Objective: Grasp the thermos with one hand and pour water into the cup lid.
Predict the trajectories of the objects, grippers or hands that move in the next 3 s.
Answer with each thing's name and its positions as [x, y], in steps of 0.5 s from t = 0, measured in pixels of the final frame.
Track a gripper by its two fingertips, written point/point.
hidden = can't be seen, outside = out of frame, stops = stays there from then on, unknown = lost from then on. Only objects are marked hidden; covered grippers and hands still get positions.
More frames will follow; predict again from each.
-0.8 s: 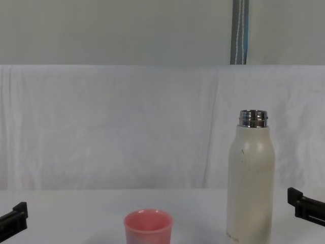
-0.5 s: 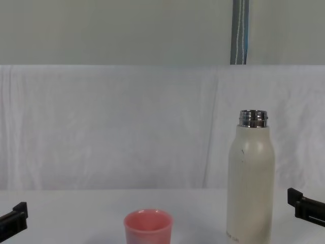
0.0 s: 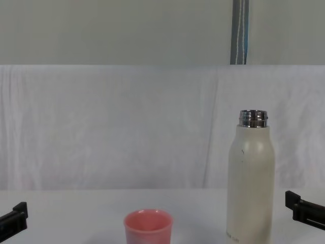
robot's right gripper: [286, 192]/outside [284, 198]/outside [277, 206]/[322, 197] [266, 208]/[311, 199] [260, 214]/[305, 205] [255, 215]/[300, 206] [256, 216]/[301, 207]

